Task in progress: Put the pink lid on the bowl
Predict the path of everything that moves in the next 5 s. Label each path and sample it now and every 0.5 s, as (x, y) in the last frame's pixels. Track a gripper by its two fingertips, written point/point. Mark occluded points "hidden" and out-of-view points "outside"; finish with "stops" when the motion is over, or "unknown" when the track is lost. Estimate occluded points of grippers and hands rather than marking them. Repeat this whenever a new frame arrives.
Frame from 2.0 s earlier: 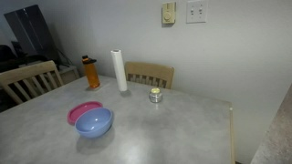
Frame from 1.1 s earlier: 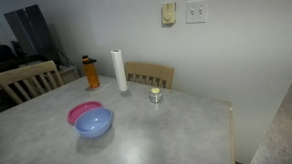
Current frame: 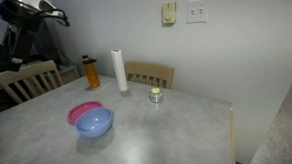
gripper: (14, 70)/(7, 61) (14, 69)/(7, 60) (17, 68)/(11, 59) (36, 65)/(34, 57) (62, 74)/(62, 67) (81, 88)/(81, 82) (86, 94)/(86, 88) (84, 95)/(85, 89) (87, 99)/(87, 96) (94, 101)/(92, 98) (98, 105)/(95, 102)

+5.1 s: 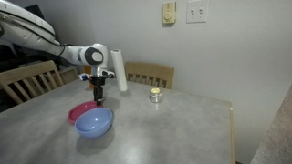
pink lid: (85, 113) (85, 113) (85, 113) (85, 113) (85, 113) (86, 113) (89, 113) (88, 113) (84, 108) (79, 100) (84, 102)
gripper: (99, 105)/(96, 102) (92, 107)/(93, 102) (90, 106)/(94, 101) (89, 105)/(95, 100) (90, 105)/(97, 101) (93, 105)/(97, 102) (96, 104)/(97, 103) (95, 104)/(96, 103) (85, 103)/(85, 103) (78, 93)/(79, 94) (85, 91)/(85, 92)

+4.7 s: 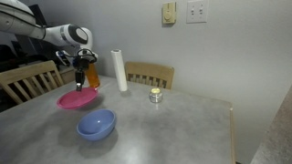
pink lid: (78, 98) (88, 104) (91, 111) (88, 117) (88, 119) (91, 123) (94, 122) (91, 121) stops
gripper: (79, 91)/(79, 91) (88, 93)/(89, 93) (93, 103)/(93, 103) (84, 109)/(84, 109) (87, 106)/(87, 106) (93, 110)/(93, 109) (97, 107)/(97, 107) (89, 106)/(89, 105) (87, 106)/(88, 105) (89, 106)/(89, 106) (89, 110)/(89, 109)

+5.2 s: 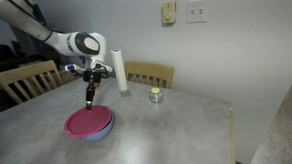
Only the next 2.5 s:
gripper: (89, 110)/(89, 109) (89, 109)/(89, 108) (89, 109)/(90, 109) (90, 109)/(91, 108) (85, 99)/(85, 97) (86, 88)/(80, 89)

